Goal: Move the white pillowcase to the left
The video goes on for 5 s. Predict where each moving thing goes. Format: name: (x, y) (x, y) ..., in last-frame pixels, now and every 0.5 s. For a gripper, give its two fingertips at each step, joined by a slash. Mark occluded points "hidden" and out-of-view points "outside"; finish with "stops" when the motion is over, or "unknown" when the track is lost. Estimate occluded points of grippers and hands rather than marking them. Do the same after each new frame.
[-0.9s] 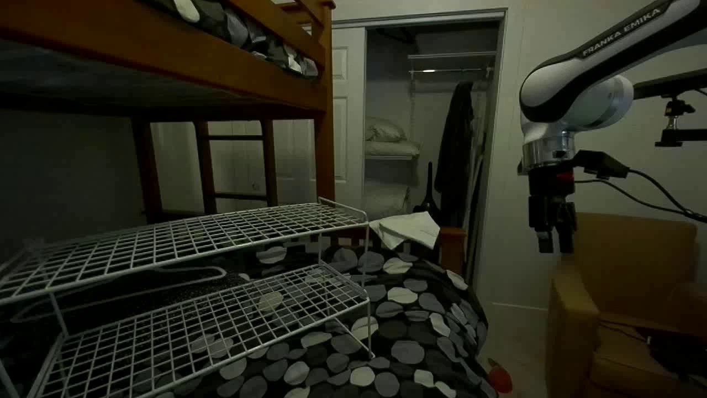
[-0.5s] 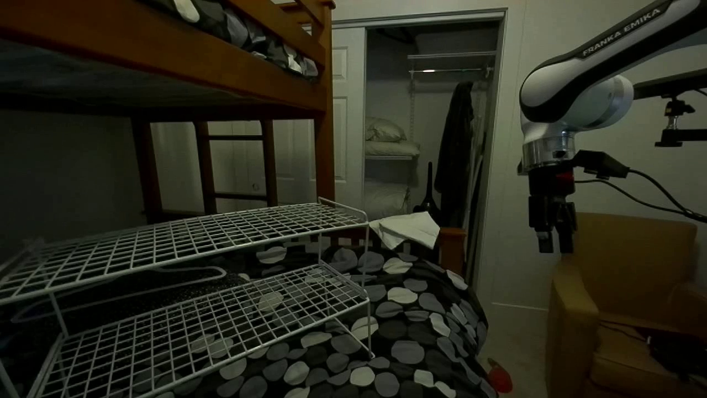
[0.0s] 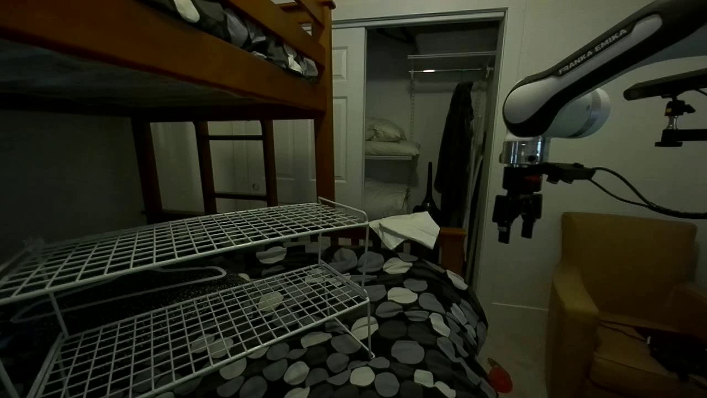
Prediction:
gripper: (527, 238)/(506, 244) (472, 218)/(454, 230) (455, 203)/(440, 220) (447, 203)/(433, 222) (446, 202)/(433, 221) (424, 209)/(414, 229) (416, 218)/(408, 239) (416, 226)/(409, 245) (414, 232)/(411, 239) (411, 236)/(411, 237) (397, 237)/(397, 237)

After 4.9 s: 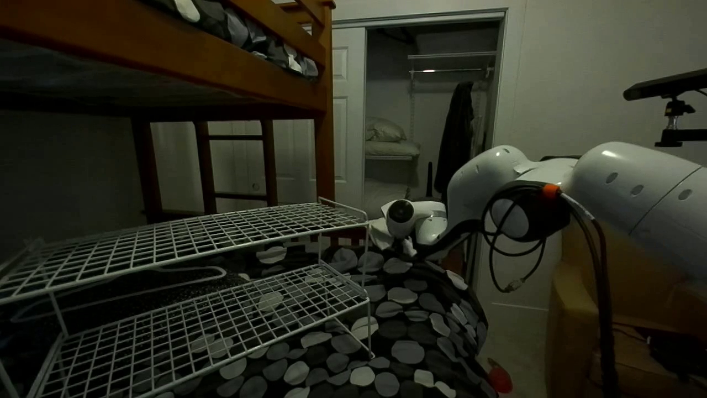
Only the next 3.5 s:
white pillowcase: (395, 235) (385, 241) (376, 257) (367, 282) (372, 297) stops
gripper: (400, 238)/(399, 238) (383, 233)/(383, 234) (373, 249)/(373, 250) (378, 283)/(379, 284) (391, 267)/(398, 278) (408, 240)/(420, 256) (415, 225)/(422, 231) (412, 212)/(405, 216)

